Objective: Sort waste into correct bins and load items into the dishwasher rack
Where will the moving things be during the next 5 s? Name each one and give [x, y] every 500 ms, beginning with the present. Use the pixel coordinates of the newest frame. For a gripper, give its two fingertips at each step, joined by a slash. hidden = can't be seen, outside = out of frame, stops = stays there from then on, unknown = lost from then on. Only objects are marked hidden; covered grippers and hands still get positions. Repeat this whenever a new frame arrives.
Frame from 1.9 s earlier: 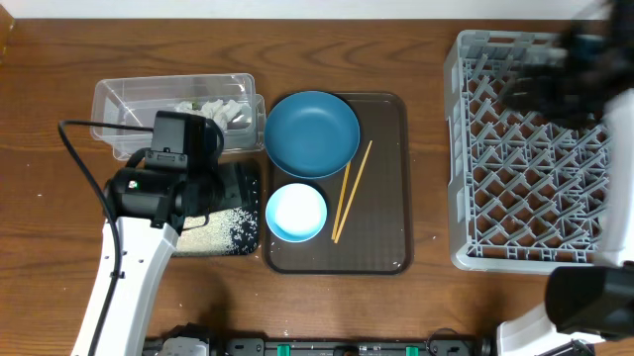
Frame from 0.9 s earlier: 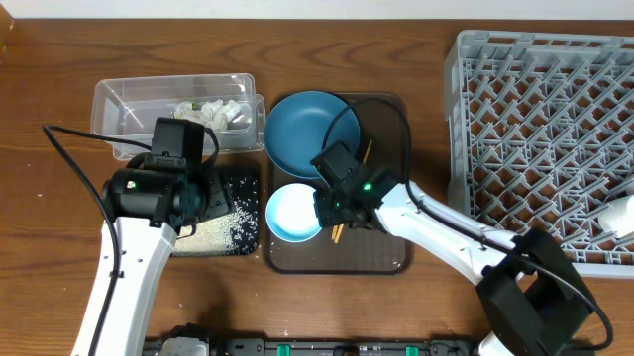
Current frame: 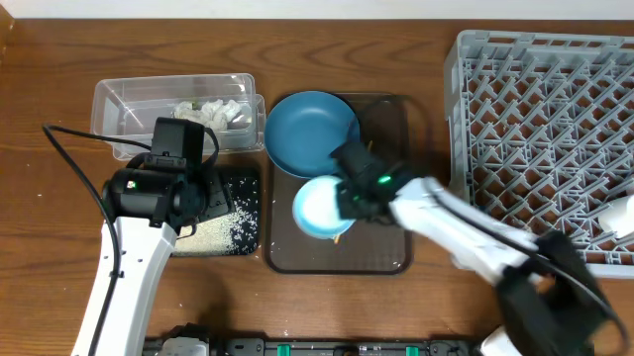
small light blue bowl: [324, 207] [479, 113] [610, 65] hidden hidden hidden [631, 122] stops
dark blue plate: [312, 134] [312, 134] [312, 134] [312, 134] [312, 134] [312, 134] [312, 134] [312, 134] [312, 134] [322, 131] [391, 93]
robot's right gripper: [353, 202]/[353, 202] [516, 96]/[516, 96] outside outside outside outside [597, 100]/outside [450, 135]/[483, 133] [358, 135]/[384, 137] [356, 151]/[356, 151] [445, 85]/[445, 85]

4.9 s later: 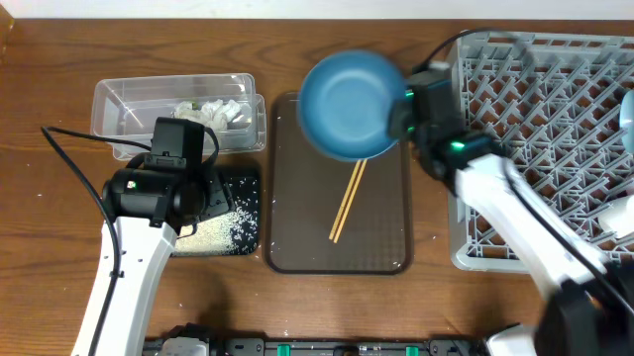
dark blue plate: [353, 105] [545, 44] [549, 62] [553, 81] [558, 96] [562, 95] stops
robot's right gripper: [410, 103]/[410, 103] [607, 47]/[607, 47] [632, 77]/[632, 77] [612, 83]/[616, 82] [554, 108]/[588, 103] [549, 87]/[597, 88] [533, 99]/[579, 101] [470, 128]/[505, 125] [378, 170]/[408, 167] [345, 200]/[372, 198] [364, 202]/[367, 202]

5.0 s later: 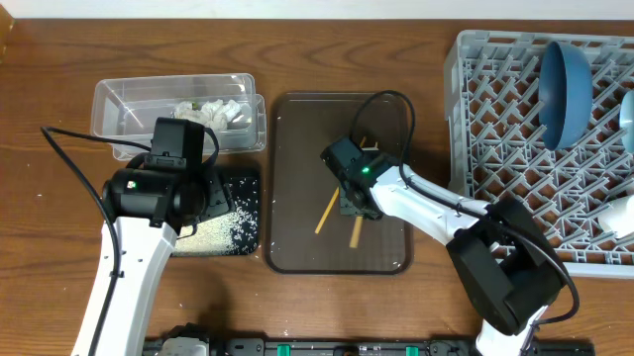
wooden chopstick: [365, 195] [377, 192] [467, 140] [468, 168] [469, 179] stops
wooden chopstick: [341, 185] [328, 174] [326, 177] [326, 177] [326, 177] [326, 177] [329, 175] [348, 162] [433, 116] [484, 141] [473, 168]
robot's left gripper: [185, 208]/[223, 197] [185, 208]/[223, 197] [185, 208]/[223, 197] [185, 208]/[223, 197] [185, 208]/[223, 197] [185, 208]/[223, 197] [185, 208]/[223, 197] [185, 208]/[223, 197] [185, 208]/[223, 197] [185, 208]/[223, 197] [186, 201]/[236, 189]
robot's right gripper: [364, 202]/[367, 202] [381, 195]/[381, 195] [468, 154]/[468, 154] [480, 169]/[483, 169] [434, 134]/[465, 132] [345, 169]/[370, 157] [334, 197]/[348, 189] [357, 200]/[357, 200] [447, 148]/[447, 148] [479, 170]/[485, 170] [460, 153]/[508, 158]

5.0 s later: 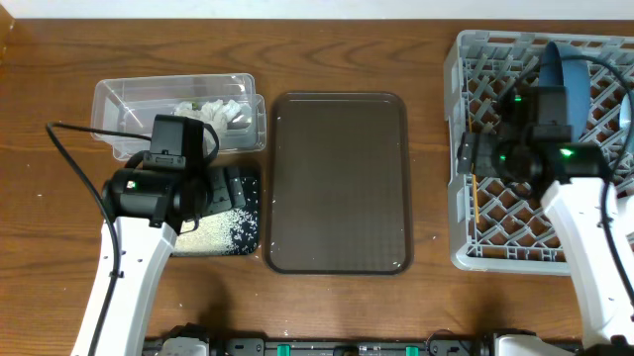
robot's left gripper: [186, 201]/[236, 189] [185, 229]/[236, 221] [151, 246]/[210, 244] [144, 259]/[204, 258] [145, 259]/[205, 258] [145, 258]/[205, 258] [145, 259]/[205, 258] [145, 259]/[205, 258] [155, 249]/[213, 246] [172, 204]/[222, 199] [177, 205]/[225, 200]
robot's right gripper: [460, 153]/[508, 158] [472, 188]/[523, 196] [491, 217]/[553, 219] [483, 254]/[543, 257] [478, 235]/[538, 232] [464, 202]/[519, 197] stops

